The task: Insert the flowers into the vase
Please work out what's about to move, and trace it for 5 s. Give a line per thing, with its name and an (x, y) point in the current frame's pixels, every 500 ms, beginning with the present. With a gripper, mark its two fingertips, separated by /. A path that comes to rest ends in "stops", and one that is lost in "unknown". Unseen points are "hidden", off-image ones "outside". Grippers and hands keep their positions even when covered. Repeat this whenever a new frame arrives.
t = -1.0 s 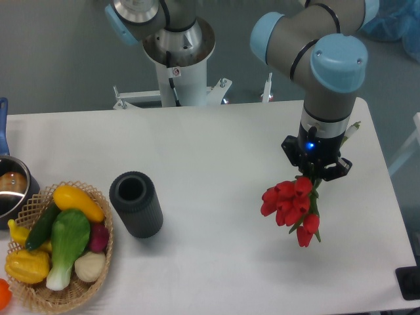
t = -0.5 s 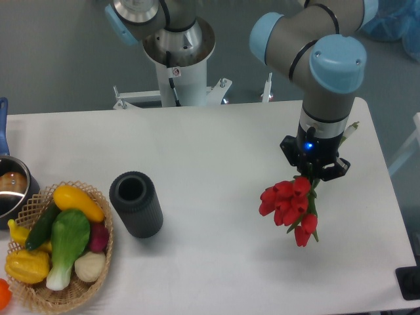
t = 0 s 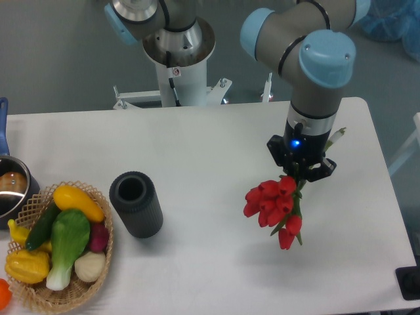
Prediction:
red tulip bouquet: (280, 203) (262, 217) (258, 224) (236, 223) (200, 209) (177, 163) (145, 124) (118, 110) (107, 115) (107, 124) (111, 135)
gripper: (295, 183)/(295, 183) (278, 198)/(278, 198) (275, 199)/(275, 199) (254, 213)/(254, 213) (209, 205)/(209, 205) (188, 167)/(188, 167) (155, 136)/(155, 136) (127, 119)/(127, 119) (115, 126)/(115, 126) (117, 134)/(117, 134) (122, 144)/(122, 144)

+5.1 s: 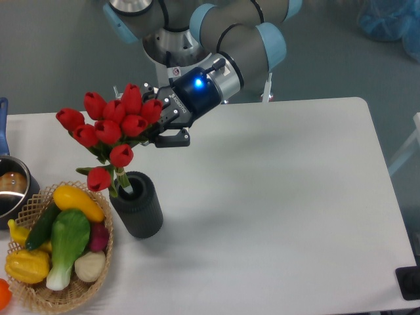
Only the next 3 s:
red tulip bouquet: (112, 136) (117, 149) (122, 163) (123, 173) (123, 184) stops
gripper: (122, 145)/(122, 145) (130, 160)/(130, 160) (133, 169)/(133, 169) (138, 179)/(131, 169) (159, 190)/(134, 157) (176, 171)/(147, 141) (261, 149)/(225, 133)

